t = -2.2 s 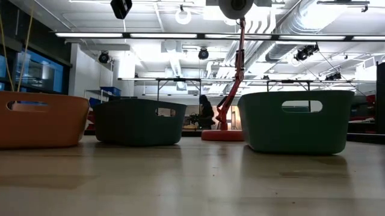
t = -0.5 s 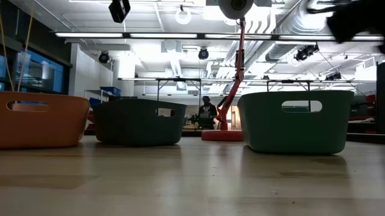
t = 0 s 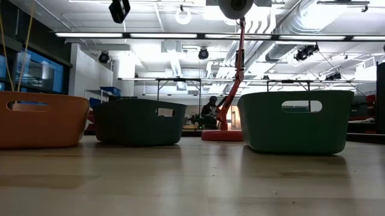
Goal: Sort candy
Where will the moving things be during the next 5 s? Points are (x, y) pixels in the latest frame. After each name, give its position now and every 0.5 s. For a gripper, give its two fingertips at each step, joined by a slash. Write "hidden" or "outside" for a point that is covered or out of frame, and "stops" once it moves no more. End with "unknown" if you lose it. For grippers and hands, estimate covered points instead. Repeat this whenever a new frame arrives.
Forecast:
yellow candy packet: hidden hidden hidden (143, 31) (82, 70) (20, 108) hidden hidden hidden hidden hidden
robot's right gripper: outside outside (270, 16)/(270, 16) (141, 22)/(141, 22) (50, 46)/(50, 47) (84, 64)/(93, 78) (274, 53)/(268, 68) outside outside outside (287, 31)/(287, 31)

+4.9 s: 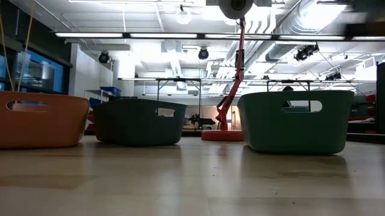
yellow candy packet: (373, 17) (134, 16) (58, 64) hidden hidden hidden hidden hidden hidden hidden hidden
yellow candy packet: hidden hidden hidden hidden hidden hidden hidden hidden (229, 68) (112, 36) (61, 68)
robot's right gripper: (381, 31)/(381, 31) (142, 9)/(142, 9) (67, 21)/(72, 30) (149, 67)/(155, 74) (251, 92)/(259, 91) (279, 113)/(291, 115) (277, 131)/(288, 134) (274, 111)/(275, 111) (239, 69)/(239, 69) (120, 38)/(120, 38) (67, 44)/(72, 52)

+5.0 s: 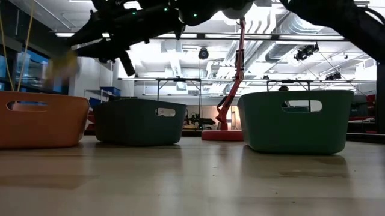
robot's right gripper: (67, 44)/(72, 52) (152, 81)/(158, 86) (266, 95)/(276, 95) (300, 117)/(310, 118) (308, 126)/(314, 127) (313, 131)/(318, 131) (307, 135)/(312, 134) (298, 131)/(302, 131) (292, 138)/(292, 138) (296, 101)/(296, 101) (238, 56)/(238, 56)

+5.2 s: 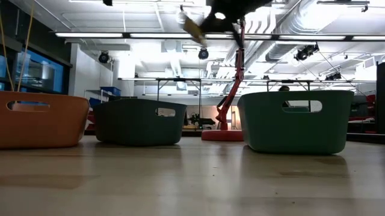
yellow candy packet: (193, 29) (129, 58) (65, 86) (13, 109) stops
robot's right gripper: (193, 36)/(193, 36) (93, 17)/(93, 17) (60, 23)/(65, 33) (159, 77)/(164, 81) (264, 107)/(272, 108) (282, 134)/(293, 134) (263, 117)/(264, 117) (168, 64)/(169, 66) (182, 65)/(193, 74) (367, 76)/(376, 79) outside

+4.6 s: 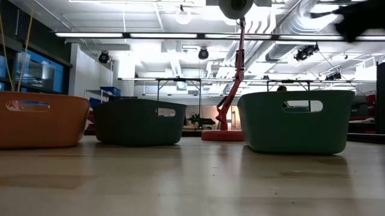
red desk lamp: (233, 74) (233, 74) (233, 74) (233, 74) (233, 74) (233, 74) (233, 74) (232, 96) (230, 118) hidden hidden
robot's right gripper: outside outside outside (219, 20)/(219, 20) (155, 54)/(160, 62) (242, 83)/(252, 84) (270, 119)/(281, 117) (273, 141)/(282, 139) (273, 146)/(274, 146) (275, 147)/(275, 147) (269, 142)/(269, 142)

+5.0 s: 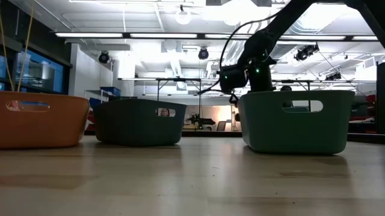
red candy packet: hidden hidden (285, 75) hidden hidden hidden hidden hidden (282, 34) hidden hidden
robot's left gripper: outside outside outside outside outside outside outside outside outside outside (91, 65)/(91, 65)
robot's right gripper: (269, 142)/(269, 142) (249, 110)/(249, 110) (272, 81)/(273, 81) (281, 85)/(291, 84) (312, 137)/(327, 135) (315, 133)/(326, 133) (308, 146)/(318, 146) (320, 135)/(320, 135) (282, 51)/(282, 51) (288, 90)/(294, 96) (254, 64)/(263, 79)

